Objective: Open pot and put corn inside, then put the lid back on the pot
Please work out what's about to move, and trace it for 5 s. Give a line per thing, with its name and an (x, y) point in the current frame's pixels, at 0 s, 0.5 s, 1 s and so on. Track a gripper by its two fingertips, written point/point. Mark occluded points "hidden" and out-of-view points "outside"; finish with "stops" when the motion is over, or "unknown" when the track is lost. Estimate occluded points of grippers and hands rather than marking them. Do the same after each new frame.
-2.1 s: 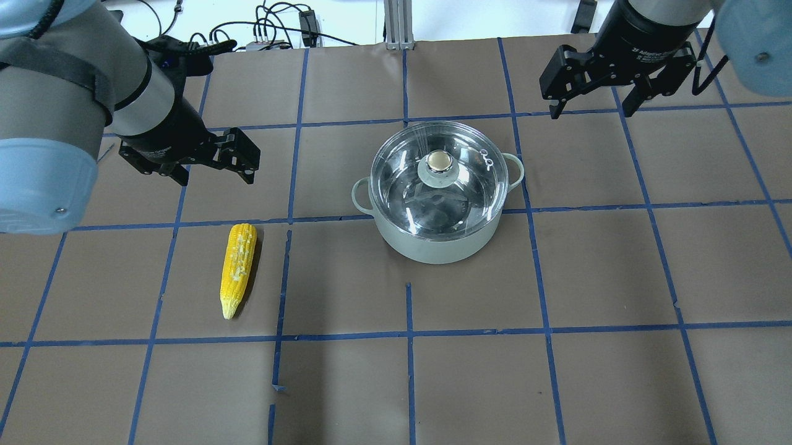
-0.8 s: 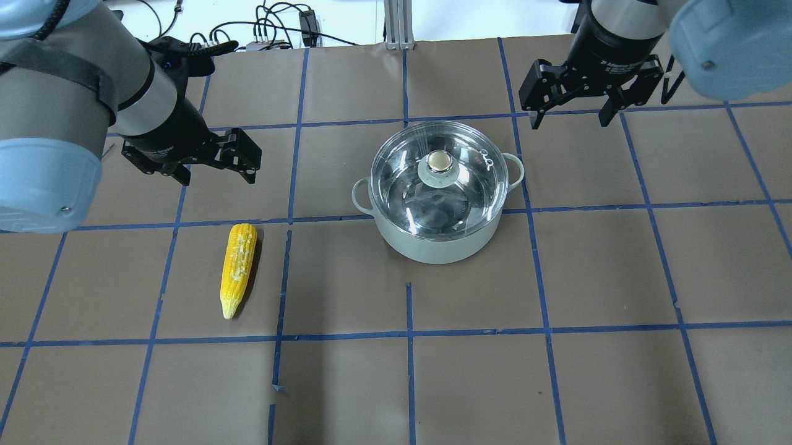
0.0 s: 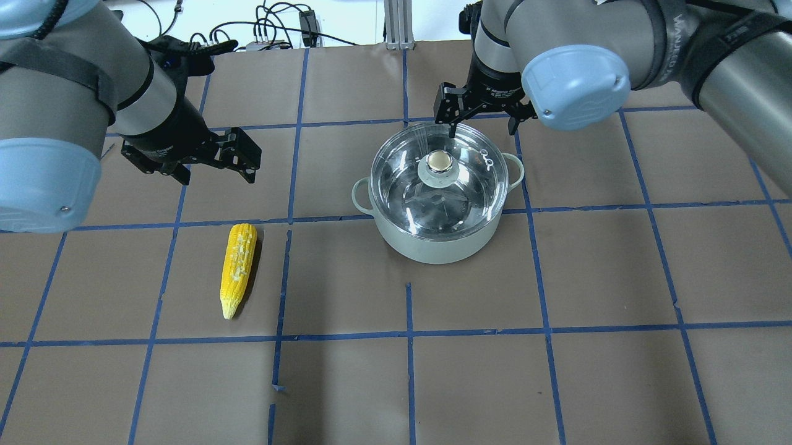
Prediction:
glass pot lid: (438, 180) (438, 180) (438, 180) (438, 180) (438, 180) (438, 180) (439, 180) (440, 180) (441, 177) (441, 172) (447, 153)
robot's right gripper: (454, 134)/(508, 132) (435, 137)/(488, 138) (427, 143)/(479, 146) (418, 157)/(470, 159) (419, 167)/(470, 169) (421, 164)/(469, 166) (425, 164)/(465, 165) (427, 164)/(462, 165) (430, 165)/(458, 166) (429, 158)/(456, 159) (434, 133)/(463, 135)

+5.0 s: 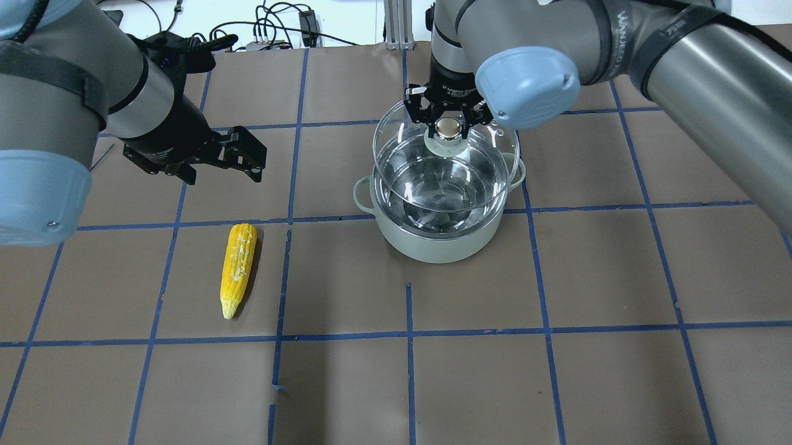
glass pot lid: (445, 153) (499, 118) (540, 121) (550, 142) (559, 156) stops
yellow corn cob: (238, 269) (238, 269) (238, 269) (238, 269) (238, 269) (238, 269) (238, 269) (238, 269) (236, 268) (228, 265) (218, 253)
robot's left gripper: (197, 178)/(257, 175) (197, 182)/(256, 180) (204, 198)/(258, 200) (201, 223)/(250, 225) (210, 222)/(254, 226) (212, 226)/(255, 231) (218, 241)/(260, 248) (222, 249)/(262, 255) (229, 250)/(258, 254) (230, 246)/(241, 247) (210, 237)/(221, 237)
robot's right gripper: (433, 134)/(462, 135) (482, 97)/(514, 96) (525, 98)/(561, 97) (534, 126)/(571, 124) (543, 135)/(581, 133) stops

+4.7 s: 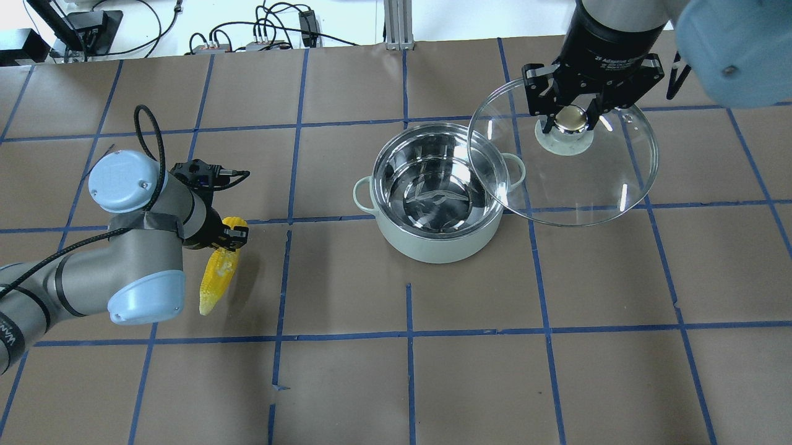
yellow corn cob: (220, 265) (216, 244) (278, 226) (364, 198) (410, 177) (444, 163) (443, 169) (443, 170) (438, 173) (436, 183) (431, 190)
robot's left gripper: (222, 245)/(232, 245) (211, 222)/(222, 221) (270, 198)/(282, 195) (349, 174)/(360, 170) (407, 140)/(418, 136) (430, 142)/(440, 138) (430, 149)/(439, 146) (429, 150)/(439, 146) (428, 154)/(437, 150) (412, 155)/(439, 146) (399, 152)/(445, 138)

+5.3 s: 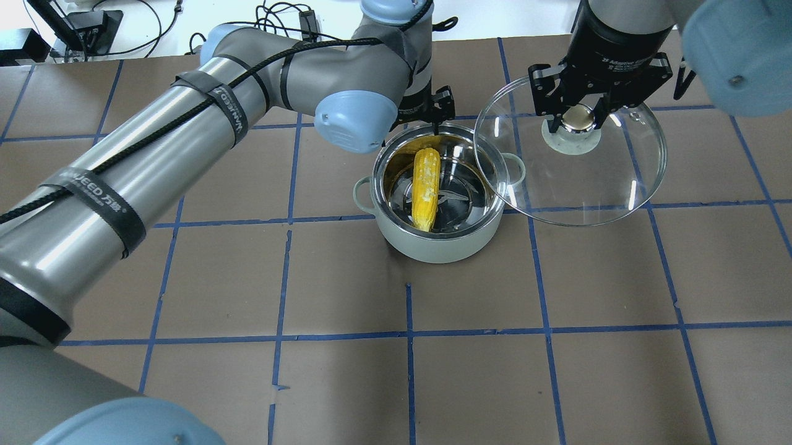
glass pot lid: (570, 150) (569, 152) (562, 151) (535, 150) (491, 147) (469, 145) (445, 151) (440, 165) (442, 174) stops
robot's left gripper: (383, 141)/(431, 130) (277, 112)/(329, 109) (206, 133)/(259, 132) (187, 161)/(241, 158) (183, 158)/(237, 155) (184, 157)/(238, 154) (187, 158)/(241, 155) (186, 154)/(240, 151) (184, 148)/(239, 145) (179, 151)/(236, 147) (176, 151)/(234, 148)
robot's right gripper: (553, 128)/(591, 126) (552, 131)/(590, 128) (547, 132)/(585, 130) (532, 128)/(569, 126) (474, 128)/(508, 128) (455, 127)/(486, 128) (432, 132)/(461, 132) (427, 148)/(455, 148) (430, 158)/(458, 158) stops

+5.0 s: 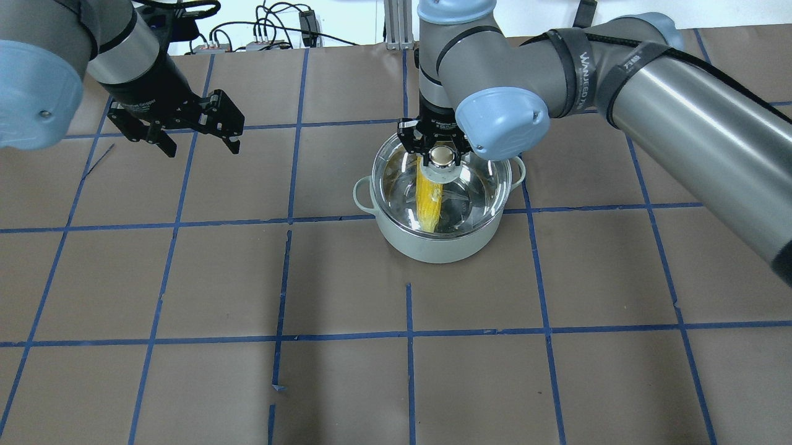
robot's right gripper: (428, 162)/(456, 162) (428, 162)/(456, 162) (428, 162)/(456, 162) (426, 156)/(459, 156) (422, 135)/(474, 135) (479, 97)/(537, 100) (545, 105)/(614, 111) (573, 120)/(643, 125) (575, 118)/(646, 122) (578, 142)/(648, 147) (573, 150)/(642, 154)

